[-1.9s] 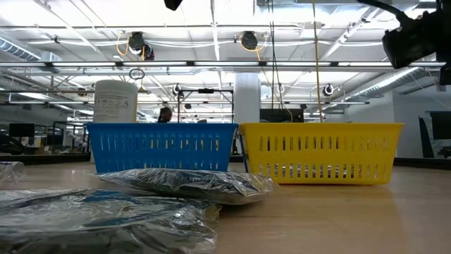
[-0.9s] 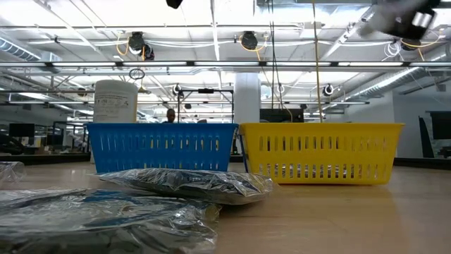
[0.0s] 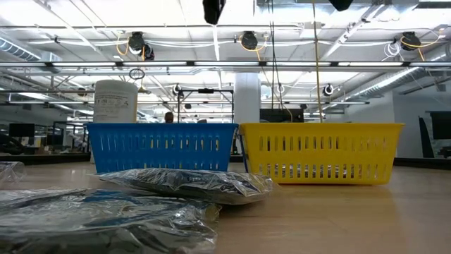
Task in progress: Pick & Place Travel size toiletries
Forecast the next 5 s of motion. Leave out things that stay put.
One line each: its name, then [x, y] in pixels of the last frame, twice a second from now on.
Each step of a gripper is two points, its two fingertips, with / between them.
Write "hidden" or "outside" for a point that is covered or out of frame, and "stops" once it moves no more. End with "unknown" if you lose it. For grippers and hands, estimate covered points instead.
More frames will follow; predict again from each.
white tube with red cap: hidden hidden hidden hidden hidden [239, 53] [198, 83] [186, 91] [174, 99] [169, 105] hidden
robot's left gripper: outside outside outside outside [278, 0]/outside [226, 52]/[227, 49] [177, 97]/[178, 96] [178, 110]/[179, 109] [177, 110]/[181, 108] [177, 110]/[181, 108] [182, 107]/[186, 106]

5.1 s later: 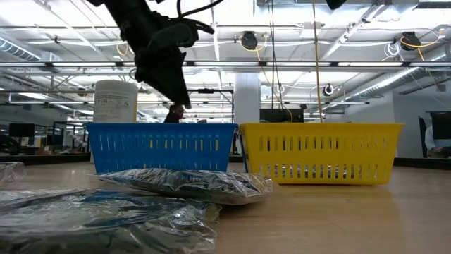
robot's left gripper: [186, 105]/[190, 103] [205, 94]/[211, 91] [217, 82]/[223, 78] [217, 82]/[223, 78] [217, 82]/[223, 78] [217, 82]/[223, 78] [217, 82]/[222, 78] [217, 82]/[222, 78] [222, 76]/[228, 71] [241, 53]/[246, 49] [247, 49]/[252, 47]
robot's right gripper: outside [285, 62]/[287, 63] [276, 95]/[280, 97] [264, 113]/[270, 116] [257, 121]/[267, 124] [254, 131]/[264, 133] [257, 133]/[263, 134] [256, 109]/[262, 112] [261, 32]/[264, 40] [264, 16]/[266, 26] [264, 13]/[266, 23]

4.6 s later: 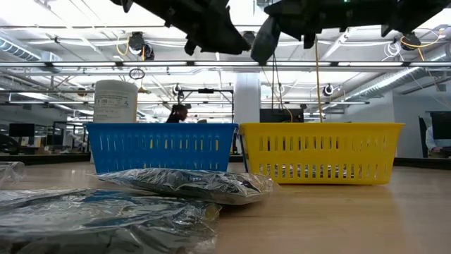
dark grey toiletry bottle: [266, 39] [266, 39] [266, 39] [266, 39] [266, 39] [267, 39] [267, 39] [256, 40] [213, 44] [186, 44] hidden
robot's left gripper: [244, 51]/[249, 47] [247, 47]/[253, 45] [247, 45]/[263, 36] [261, 49]/[282, 40] [267, 52]/[290, 47] [270, 51]/[282, 49] [270, 54]/[282, 53] [259, 58]/[270, 59] [203, 74]/[210, 75] [169, 79]/[170, 69] [169, 84]/[170, 77]
robot's right gripper: [264, 14]/[266, 24] [264, 13]/[266, 23] [264, 13]/[266, 23] [264, 12]/[266, 22] [264, 13]/[266, 23] [264, 14]/[266, 24] [264, 18]/[266, 27] [263, 7]/[267, 25] outside/[267, 8] outside outside

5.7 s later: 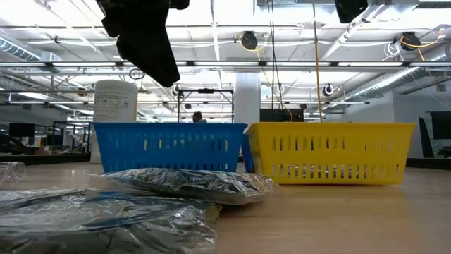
black item in clear wrapper: [3, 174] [3, 174] [3, 174] [2, 174] [0, 176] hidden hidden [8, 88] hidden hidden hidden
robot's left gripper: [173, 88]/[177, 80] [133, 86]/[128, 71] [46, 83]/[22, 63] [7, 135]/outside outside outside outside outside outside outside outside

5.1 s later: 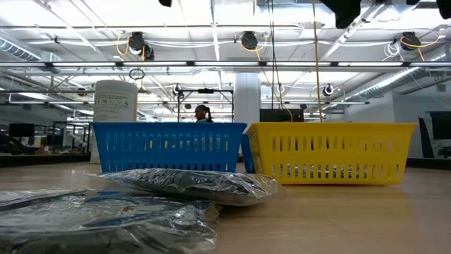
black item in clear wrapper: hidden hidden hidden [283, 1] [283, 0] [283, 2] [288, 7] [312, 21] [320, 51] [327, 81] [329, 105]
robot's right gripper: outside outside/[291, 3] outside/[278, 12] outside/[275, 13] outside/[277, 2] [277, 4]/[276, 7] [281, 13]/[280, 15] [306, 32]/[306, 34] [325, 78]/[324, 80] [325, 103]/[324, 105] [326, 104]/[324, 108]

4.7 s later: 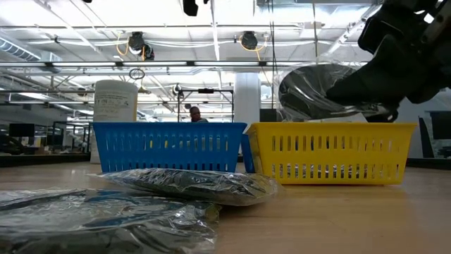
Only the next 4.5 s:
black item in clear wrapper: [330, 92] [329, 114] [328, 136] [327, 152] [328, 159] stops
black item in clear wrapper: [191, 186] [191, 186] [191, 186] [191, 186] [191, 186] [191, 186] [191, 186] [194, 187] [202, 188] [210, 188]
black item in clear wrapper: [99, 223] [99, 223] [99, 223] [99, 223] [99, 223] [99, 223] [99, 223] [103, 224] [113, 225] [123, 226]
robot's left gripper: outside outside outside outside [237, 16]/outside [177, 17]/outside [167, 97]/[143, 66] [178, 145]/[145, 157] [174, 170]/[144, 189] [169, 198]/[149, 216]
robot's right gripper: [325, 105]/[324, 108] [327, 103]/[324, 111] [327, 97]/[321, 109] [319, 35]/[307, 56] [334, 27]/[315, 51] [334, 27]/[315, 51] [333, 28]/[315, 51] [333, 32]/[315, 54] [333, 34]/[316, 55] [334, 38]/[316, 58]

